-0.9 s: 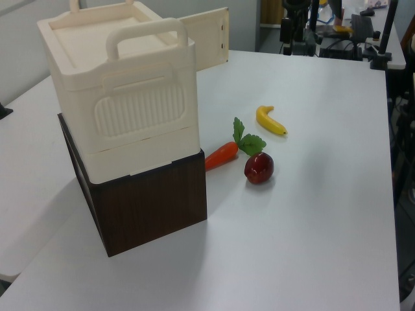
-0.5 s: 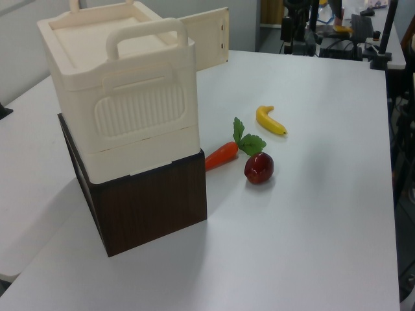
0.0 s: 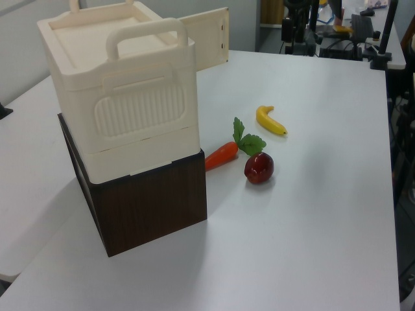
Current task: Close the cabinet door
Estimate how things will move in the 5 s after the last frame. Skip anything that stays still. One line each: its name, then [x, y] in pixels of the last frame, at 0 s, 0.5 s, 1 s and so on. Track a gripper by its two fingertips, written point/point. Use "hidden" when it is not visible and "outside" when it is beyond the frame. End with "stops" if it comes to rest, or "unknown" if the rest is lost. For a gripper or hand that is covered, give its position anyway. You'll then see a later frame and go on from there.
cream plastic cabinet door: [191, 44] [191, 44] [191, 44] [191, 44] [191, 44] [193, 46] [198, 52] [189, 65] hidden hidden hidden
gripper: [300, 43]/[290, 54] [295, 52]/[295, 52] [275, 30]/[275, 30] outside [212, 2]/[212, 2] [204, 10]/[204, 10] [207, 23]/[207, 23] [203, 38]/[203, 38] [202, 43]/[202, 43] [216, 56]/[216, 56] [259, 58]/[259, 58]

